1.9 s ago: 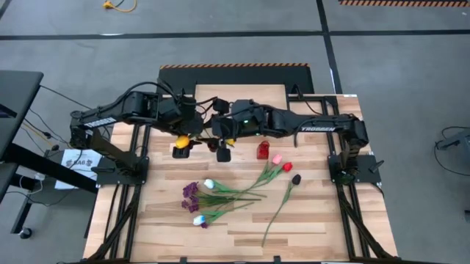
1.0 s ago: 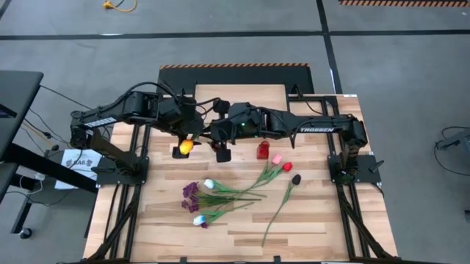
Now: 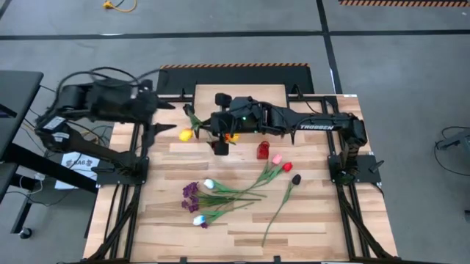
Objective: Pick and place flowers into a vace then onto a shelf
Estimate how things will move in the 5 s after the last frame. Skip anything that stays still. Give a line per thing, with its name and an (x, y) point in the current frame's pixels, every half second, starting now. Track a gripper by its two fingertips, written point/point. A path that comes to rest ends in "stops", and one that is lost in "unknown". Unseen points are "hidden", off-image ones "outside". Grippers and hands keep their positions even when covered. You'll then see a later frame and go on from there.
orange-yellow tulip: (205, 132) (205, 129) (207, 128) (210, 128) (212, 128) (213, 127) (212, 126) (212, 127) (212, 128) (219, 137) (219, 140)
robot's left gripper: (176, 109)/(177, 126) (170, 115)/(170, 132) (168, 120)/(167, 136) (167, 116)/(167, 132) (159, 116)/(160, 131) (161, 123)/(161, 137) stops
robot's right gripper: (198, 125)/(198, 125) (198, 123)/(198, 123) (204, 118)/(204, 117) (208, 112)/(208, 112) (209, 117)/(209, 117) (208, 118)/(208, 118) (209, 119)/(208, 118) (209, 119)/(208, 118) (210, 121)/(208, 115) (209, 122)/(206, 112) (209, 115)/(206, 105)

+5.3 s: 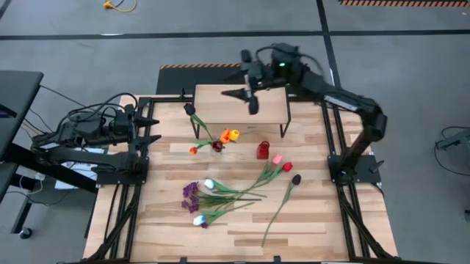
orange-yellow tulip: (219, 140) (219, 140) (219, 140) (219, 140) (217, 136) (215, 132) (214, 128) (203, 100) (177, 86) (138, 95) (134, 112)
yellow tulip: (225, 140) (225, 140) (225, 140) (225, 140) (222, 134) (218, 129) (214, 123) (207, 123) (203, 123) stops
robot's left gripper: (161, 122)/(163, 135) (167, 127)/(169, 140) (167, 127)/(168, 139) (167, 127)/(168, 140) (167, 127)/(168, 140) (167, 127)/(168, 140) (167, 127)/(168, 140) (167, 127)/(168, 140) (167, 120)/(168, 133) (166, 103)/(168, 119) (159, 97)/(160, 114)
robot's right gripper: (221, 93)/(220, 81) (256, 116)/(256, 108) (253, 134)/(252, 126) (251, 137)/(251, 130) (251, 132)/(251, 131) (249, 128)/(249, 128) (249, 122)/(249, 122) (243, 105)/(243, 105) (227, 76)/(227, 76) (194, 105)/(194, 105) (189, 118)/(189, 118)

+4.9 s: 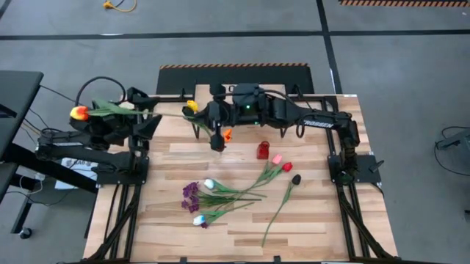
orange-yellow tulip: (134, 112) (134, 111) (134, 110) (139, 105) (156, 102) (173, 103) (190, 103) (197, 112) (202, 121) stops
robot's left gripper: (161, 98)/(162, 115) (162, 98)/(164, 113) (162, 103)/(163, 106) (168, 103)/(168, 103) (173, 101)/(174, 101) (187, 110)/(187, 110) (199, 110)/(199, 110) (207, 119)/(207, 119) (209, 127)/(209, 127) stops
robot's right gripper: (189, 118)/(189, 118) (190, 119)/(190, 119) (189, 117)/(189, 117) (191, 119)/(192, 116) (201, 119)/(201, 111) (221, 117)/(221, 109) (226, 124)/(226, 116) (229, 126)/(228, 118) stops

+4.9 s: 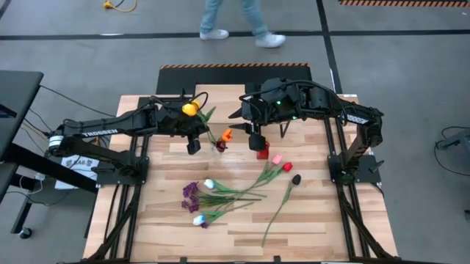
orange-yellow tulip: (203, 124) (211, 129) (220, 134) (223, 135) stops
robot's left gripper: (209, 129)/(209, 129) (210, 126)/(211, 129) (206, 124)/(208, 132) (193, 114)/(195, 123) (174, 127)/(174, 137) (175, 144)/(175, 154) (175, 148)/(174, 159) (177, 151)/(176, 162) (184, 159)/(182, 170) stops
robot's right gripper: (229, 127)/(229, 119) (229, 127)/(229, 119) (229, 127)/(229, 119) (231, 126)/(230, 118) (257, 160)/(253, 154) (266, 181)/(263, 175) (260, 198)/(258, 192) (272, 173)/(275, 169) (267, 187)/(270, 185) (283, 205)/(287, 203) (289, 194)/(293, 193)

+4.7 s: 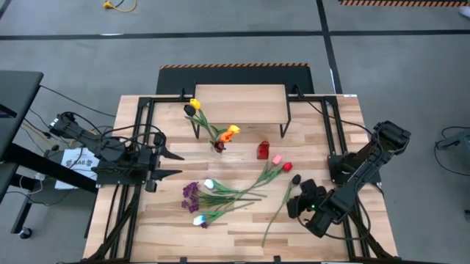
black tulip: (282, 205) (282, 205) (282, 205) (282, 206) (282, 206) (281, 206) (281, 206) (280, 206) (287, 209) (284, 208) (267, 201)
robot's right gripper: (290, 199)/(294, 197) (290, 192)/(294, 191) (291, 191)/(296, 191) (291, 190)/(297, 190) (290, 191)/(295, 191) (289, 191)/(294, 191) (287, 191)/(292, 192) (285, 188)/(290, 188) (287, 188)/(291, 188) (284, 188)/(284, 188) (256, 184)/(256, 184)

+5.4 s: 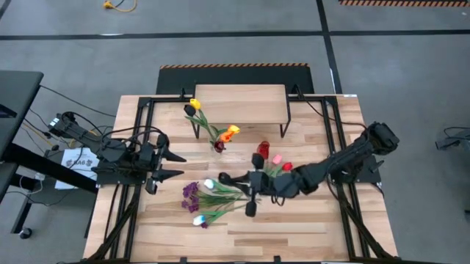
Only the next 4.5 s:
black tulip: (245, 191) (239, 184) (240, 185) (240, 186) (237, 185) (234, 185) (227, 178) (216, 164) (204, 149) (199, 135)
robot's left gripper: (186, 161)/(184, 171) (192, 166)/(190, 177) (208, 173)/(207, 184) (221, 175)/(219, 186) (227, 174)/(226, 185) (227, 179)/(227, 179) (208, 164)/(208, 164) (182, 152)/(182, 152) (182, 141)/(182, 141) (194, 126)/(194, 126)
robot's right gripper: (227, 181)/(227, 181) (218, 171)/(218, 171) (218, 173)/(218, 173) (218, 174)/(218, 174) (218, 175)/(218, 175) (218, 176)/(218, 174) (220, 191)/(219, 176) (238, 204)/(234, 184) (236, 194)/(233, 176) (239, 203)/(235, 184)

